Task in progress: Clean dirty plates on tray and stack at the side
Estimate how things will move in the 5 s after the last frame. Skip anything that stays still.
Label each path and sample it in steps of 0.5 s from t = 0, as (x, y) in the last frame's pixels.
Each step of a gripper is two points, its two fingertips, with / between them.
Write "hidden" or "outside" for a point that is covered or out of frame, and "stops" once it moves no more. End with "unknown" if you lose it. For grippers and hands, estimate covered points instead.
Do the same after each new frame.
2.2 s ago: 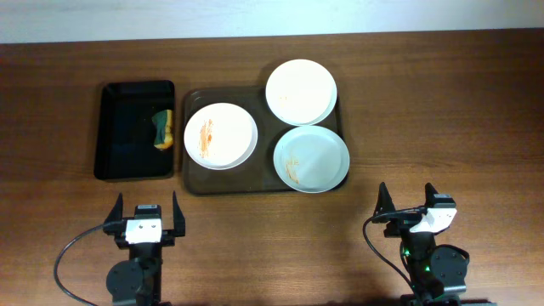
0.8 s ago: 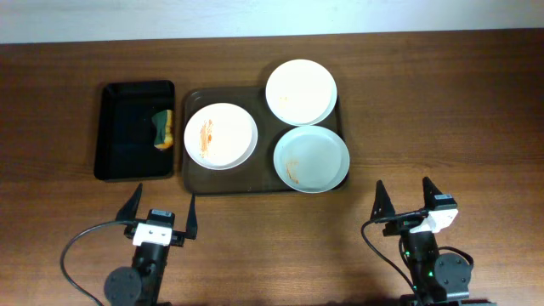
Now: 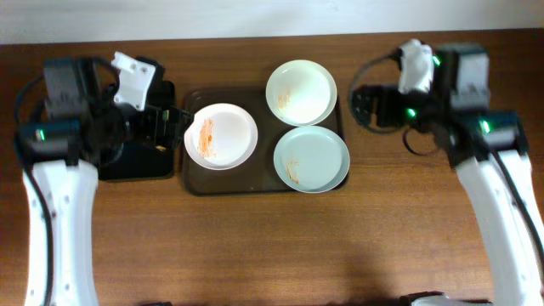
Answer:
yellow and green sponge: (162, 130) (162, 130) (162, 130) (162, 130) (162, 130) (162, 130) (162, 138) (179, 137) (201, 134) (222, 122) (217, 133)
robot's left gripper: (149, 105)/(190, 118) outside (113, 102)/(159, 94) (122, 106)/(163, 99) (129, 120)/(169, 114) (140, 133)/(156, 127) (166, 134)/(167, 133) (200, 105)/(200, 105) (225, 156)/(225, 156) (229, 121)/(229, 121) (209, 132)/(209, 132)
robot's right gripper: (347, 97)/(389, 93) (251, 80)/(285, 72) (250, 122)/(265, 124) (250, 128)/(258, 129) (254, 139)/(254, 139) (261, 137)/(262, 137) (262, 137)/(262, 137) (264, 138)/(264, 138) (262, 139)/(262, 139) (262, 137)/(262, 137) (257, 139)/(257, 139)

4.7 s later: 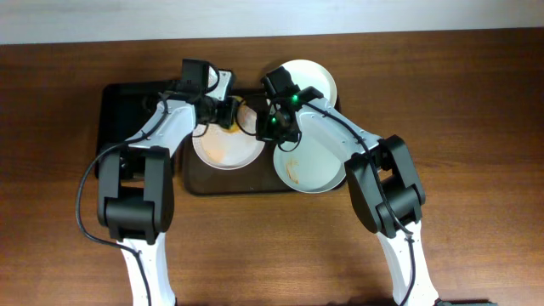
pale pink plate: (228, 136) (220, 147) (236, 130) (234, 135) (232, 139) (234, 138) (233, 137) (233, 137) (243, 95) (253, 83) (264, 109)
yellow and green sponge: (231, 116) (207, 145) (210, 132) (213, 132) (216, 132) (224, 137) (211, 132) (224, 126) (141, 108) stops
robot's left gripper: (233, 113)/(233, 113) (212, 137)/(212, 137) (208, 128)/(208, 128) (235, 137)/(235, 137) (216, 128)/(216, 128) (216, 138)/(216, 138) (212, 128)/(212, 128) (231, 124)/(231, 124) (143, 101)/(143, 101) stops
robot's right gripper: (261, 138)/(262, 138) (254, 142)/(254, 142) (269, 134)/(270, 134) (272, 133)/(272, 133) (266, 136)/(266, 136) (269, 135)/(269, 135) (267, 135)/(267, 135) (267, 136)/(267, 136) (276, 99)/(276, 99) (273, 93)/(273, 93) (298, 104)/(298, 104)

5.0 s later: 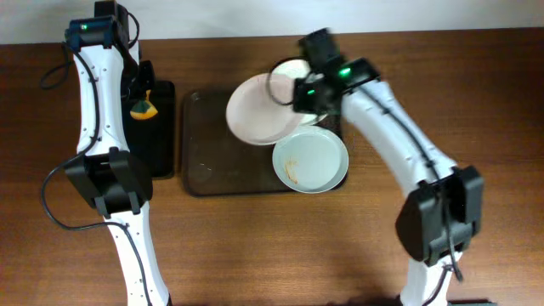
pale pink plate: (264, 109) (348, 120) (398, 127) stops
light blue plate: (311, 159) (311, 159) (305, 158) (272, 154) (250, 148) (243, 140) (237, 132) (237, 123) (238, 121) (235, 128) (234, 132)
yellow and green sponge: (144, 105) (144, 104) (144, 103) (144, 102) (155, 105) (182, 112) (210, 119) (217, 116) (218, 118) (210, 118) (200, 102)
robot's left gripper: (144, 99)/(144, 99) (144, 95)/(144, 95) (145, 94)/(145, 94) (145, 93)/(145, 93) (145, 93)/(145, 93) (146, 89)/(146, 89) (207, 103)/(207, 103) (224, 137)/(224, 137) (223, 127)/(223, 127) (222, 123)/(222, 123) (199, 90)/(199, 90)
robot's right gripper: (298, 104)/(298, 104) (433, 140)/(433, 140) (345, 146)/(360, 150) (340, 170)/(340, 170) (266, 151)/(275, 152) (262, 150)/(262, 150) (268, 137)/(268, 137) stops

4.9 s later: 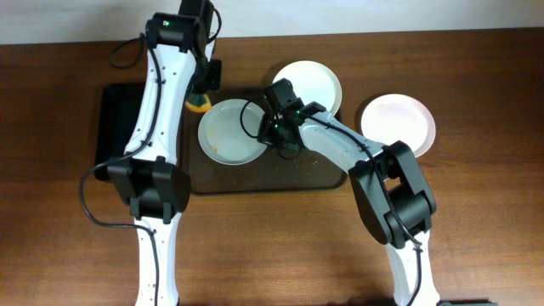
light blue plate: (234, 132) (234, 130) (235, 129) (233, 133) (225, 140) (224, 141) (230, 143) (268, 125) (320, 99) (353, 99) (377, 111)
cream plate: (306, 94) (306, 94) (306, 94) (306, 94) (306, 94) (305, 94) (305, 94) (305, 94) (305, 94) (301, 101) (293, 112)
yellow and green sponge: (198, 99) (206, 114) (213, 128) (215, 138) (206, 138) (221, 132) (211, 126) (202, 125) stops
robot's left gripper: (204, 89)/(204, 89) (198, 98)/(198, 98) (213, 134)/(213, 134) (217, 116)/(217, 116) (229, 134)/(229, 134) (233, 142)/(233, 142) (226, 146)/(226, 146) (200, 113)/(200, 113) stops
robot's right gripper: (267, 138)/(267, 138) (266, 138)/(266, 138) (264, 140)/(264, 140) (263, 140)/(264, 140) (261, 144)/(261, 144) (257, 146)/(258, 146) (257, 146)/(258, 146) (316, 118)/(316, 118) (314, 107)/(314, 107) (445, 118)/(446, 118) (339, 89)/(355, 96)

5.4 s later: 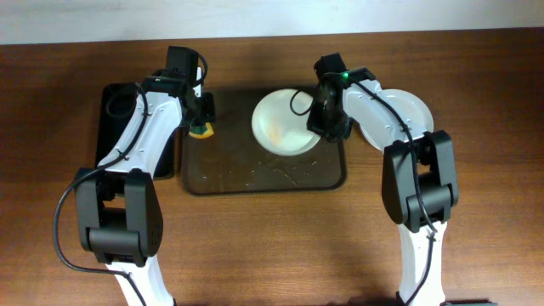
cream plate: (287, 122) (280, 129) (247, 133) (240, 134) (241, 134) (242, 131) (243, 129) (240, 133) (238, 131) stops
yellow and green sponge: (201, 127) (201, 127) (200, 127) (212, 124) (226, 120) (229, 120) (230, 123) (243, 131) (220, 128) (239, 116) (234, 104)
robot's left gripper: (200, 117)/(200, 117) (199, 117)/(199, 117) (199, 117)/(199, 117) (207, 112)/(207, 112) (244, 120)/(244, 120) (227, 153)/(227, 153) (219, 113)/(219, 113) (250, 131)/(250, 131) (217, 120)/(217, 120) (252, 121)/(252, 121) (220, 131)/(220, 131)
robot's right gripper: (319, 135)/(319, 135) (300, 115)/(317, 108) (268, 139)/(277, 141) (269, 135)/(269, 135) (275, 132)/(275, 132) (272, 135)/(272, 135) (274, 131)/(274, 131) (274, 131)/(274, 131) (270, 132)/(270, 132) (270, 134)/(270, 134) (263, 137)/(264, 137)

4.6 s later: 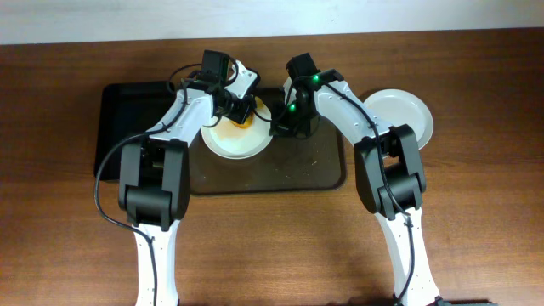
cream plate: (237, 127) (237, 130) (236, 134) (269, 105) (318, 88) (371, 104) (393, 118) stops
yellow and green sponge: (245, 114) (231, 101) (217, 88) (213, 88) (200, 91) (163, 95) (132, 113) (131, 135) (127, 142) stops
robot's left gripper: (250, 111)/(250, 111) (222, 136)/(222, 136) (224, 91)/(224, 91) (218, 86)/(218, 86) (215, 88)/(215, 88) (147, 90)/(147, 90) (131, 94)/(131, 94) (110, 139)/(148, 130) (95, 100)/(137, 86) stops
robot's right gripper: (269, 134)/(269, 134) (264, 137)/(264, 138) (264, 138)/(264, 138) (346, 96)/(346, 96) (314, 85)/(315, 85) (458, 105)/(458, 105) (406, 128)/(428, 135) (409, 120)/(432, 128) (444, 82)/(498, 94) (470, 119)/(538, 134) (404, 169)/(450, 172)

